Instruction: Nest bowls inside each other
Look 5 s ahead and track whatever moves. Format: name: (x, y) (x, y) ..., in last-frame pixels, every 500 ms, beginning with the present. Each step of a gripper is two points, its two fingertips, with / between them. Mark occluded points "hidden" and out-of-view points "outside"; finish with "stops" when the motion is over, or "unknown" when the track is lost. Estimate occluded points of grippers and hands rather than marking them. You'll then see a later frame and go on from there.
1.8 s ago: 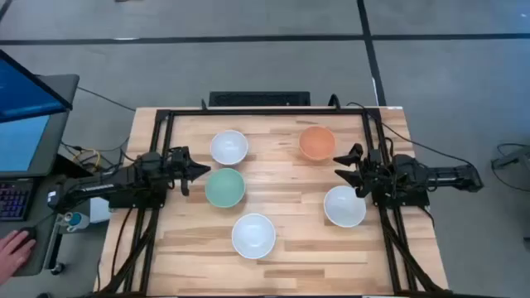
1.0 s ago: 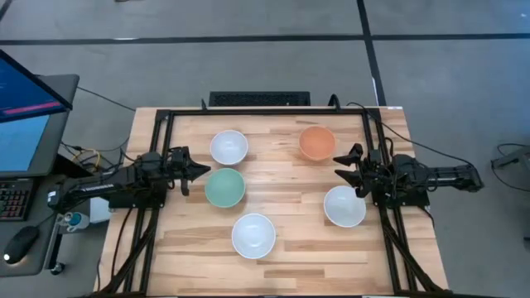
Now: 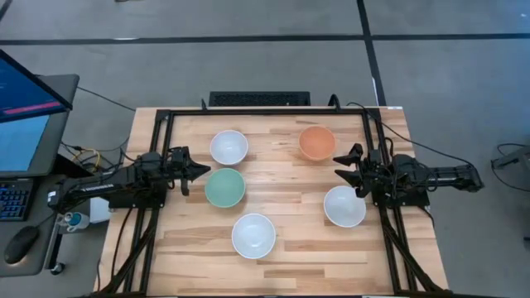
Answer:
robot's left gripper: (211, 169)/(211, 169) (211, 166)/(211, 166) (198, 169)/(198, 169) (173, 204)/(173, 204) (203, 175)/(203, 175) (200, 141)/(200, 141) (201, 142)/(201, 142) (202, 142)/(203, 142) (205, 143)/(205, 142) (204, 142)/(204, 141) (210, 146)/(212, 146)
robot's right gripper: (335, 171)/(333, 159) (335, 171)/(333, 159) (335, 171)/(333, 159) (335, 171)/(333, 159) (335, 171)/(333, 159) (334, 171)/(333, 159) (334, 172)/(332, 160) (334, 172)/(332, 160) (337, 164)/(336, 152) (354, 143)/(350, 136) (337, 145)/(342, 138)

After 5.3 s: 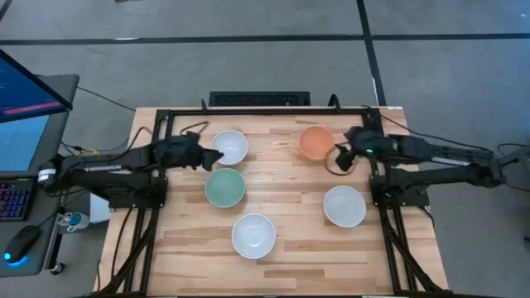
white bowl: (229, 147) (229, 147) (229, 147) (229, 147) (229, 147) (230, 147) (233, 146) (238, 146) (248, 148) (265, 155) (267, 164)
robot's left gripper: (220, 151)/(224, 154) (216, 148)/(221, 155) (205, 155)/(207, 164) (209, 143)/(207, 153) (212, 149)/(206, 156) (217, 152)/(214, 157) (220, 154)/(218, 158) (221, 156)/(221, 156) (240, 158)/(240, 158) (252, 171)/(252, 171) (253, 178)/(253, 178)
robot's right gripper: (335, 145)/(344, 135) (323, 142)/(331, 131) (319, 148)/(326, 137) (317, 147)/(325, 137) (316, 141)/(326, 134) (310, 141)/(319, 134) (308, 140)/(318, 133) (308, 139)/(318, 133) (308, 132)/(318, 125) (314, 125)/(325, 119) (315, 124)/(326, 119)

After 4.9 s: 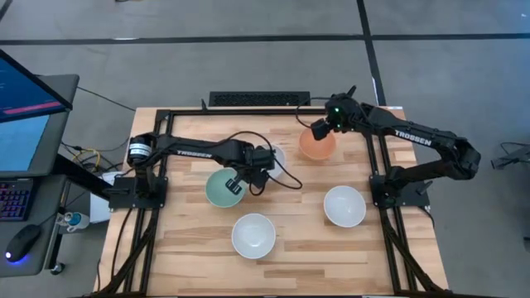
white bowl: (267, 162) (270, 169) (275, 169) stops
robot's left gripper: (254, 176)/(254, 176) (254, 182)/(253, 183) (262, 174)/(257, 182) (256, 170)/(254, 174) (235, 166)/(232, 172) (231, 165)/(228, 173) (228, 165)/(226, 173) (227, 168)/(226, 173) (228, 169)/(228, 171) (227, 171)/(227, 171) (230, 171)/(230, 175)

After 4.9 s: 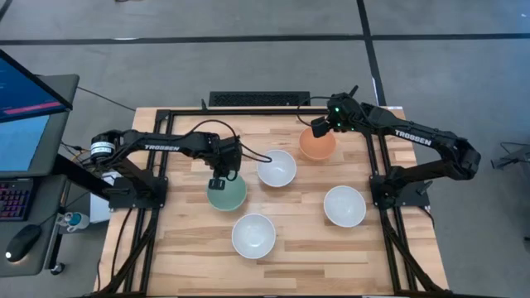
green bowl: (227, 191) (228, 190) (221, 190) (234, 181) (247, 172) (258, 167) (267, 166) (272, 165) (275, 166) (272, 170) (269, 173)
robot's left gripper: (230, 172)/(230, 174) (231, 169)/(230, 175) (227, 172)/(227, 173) (240, 166)/(240, 166) (253, 161)/(253, 161) (263, 148)/(263, 148) (272, 148)/(272, 148) (278, 151)/(278, 151) (278, 150)/(278, 150) (271, 155)/(271, 156) (272, 155)/(272, 159)
robot's right gripper: (316, 123)/(327, 119) (316, 123)/(327, 119) (316, 123)/(327, 119) (316, 123)/(328, 119) (318, 127)/(329, 123) (323, 120)/(335, 116) (338, 106)/(348, 104) stops

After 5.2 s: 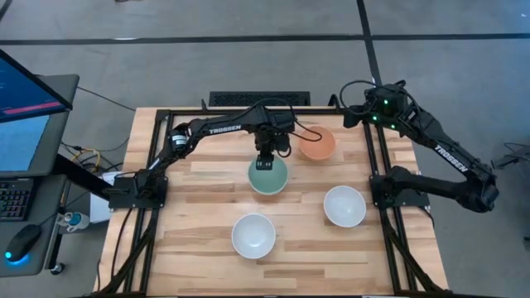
white bowl: (253, 236) (253, 236) (253, 236) (253, 236) (253, 236) (253, 236) (253, 236) (254, 236) (255, 236) (257, 225) (260, 203)
robot's left gripper: (269, 156)/(268, 163) (269, 147)/(268, 154) (268, 151)/(268, 155) (244, 184)/(244, 188) (239, 209)/(241, 219) (242, 209)/(245, 223) (244, 212)/(247, 223) (244, 213)/(247, 223) (249, 218)/(249, 221) (254, 208)/(254, 208) (260, 181)/(260, 181)
robot's right gripper: (340, 110)/(350, 107) (340, 110)/(350, 108) (339, 111)/(350, 109) (332, 116)/(342, 112) (329, 120)/(340, 115) (329, 126)/(340, 120) stops

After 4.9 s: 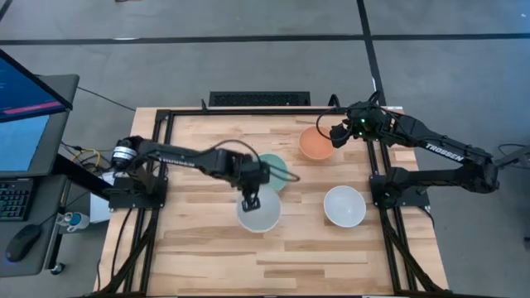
green bowl: (268, 174) (269, 170) (269, 164) (274, 160) hidden (272, 165) (272, 166) stops
white bowl: (259, 210) (262, 182) (266, 169) (272, 156) (274, 158) (272, 160) (271, 162) (271, 165) stops
robot's left gripper: (258, 188)/(258, 188) (259, 153)/(259, 153) (264, 151)/(264, 151) (269, 137)/(269, 137) (273, 139)/(273, 139) (269, 142)/(269, 142) (267, 146)/(268, 146) (269, 150)/(269, 151) (274, 138)/(277, 148) (278, 136)/(280, 147) (270, 136)/(272, 146)
robot's right gripper: (332, 127)/(343, 121) (332, 128)/(343, 121) (331, 128)/(342, 122) (331, 127)/(342, 122) (331, 127)/(342, 122) (331, 127)/(342, 122) (331, 127)/(342, 122) (331, 127)/(342, 122) (331, 127)/(343, 122) (331, 140)/(342, 134) (327, 139)/(337, 135)

